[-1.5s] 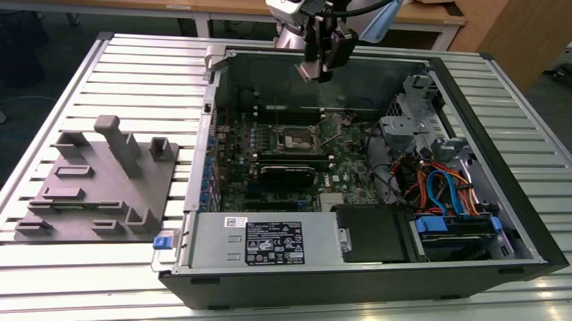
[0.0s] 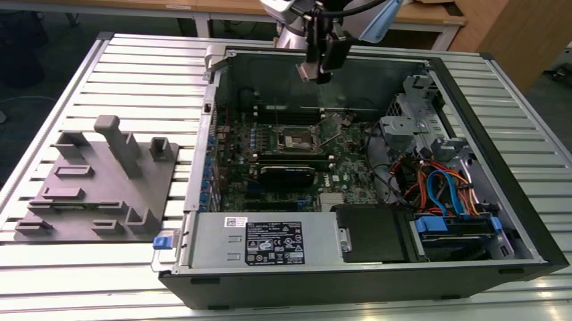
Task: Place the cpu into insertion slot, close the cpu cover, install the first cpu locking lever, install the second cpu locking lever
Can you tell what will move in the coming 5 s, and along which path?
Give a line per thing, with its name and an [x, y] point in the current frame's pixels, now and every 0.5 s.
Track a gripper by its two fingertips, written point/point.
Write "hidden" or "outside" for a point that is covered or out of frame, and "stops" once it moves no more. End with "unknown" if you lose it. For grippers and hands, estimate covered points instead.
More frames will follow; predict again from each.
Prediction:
gripper: [319, 90]/[311, 72] [317, 91]/[311, 73] [314, 92]/[310, 74] [313, 92]/[309, 74] [313, 94]/[308, 76] stops

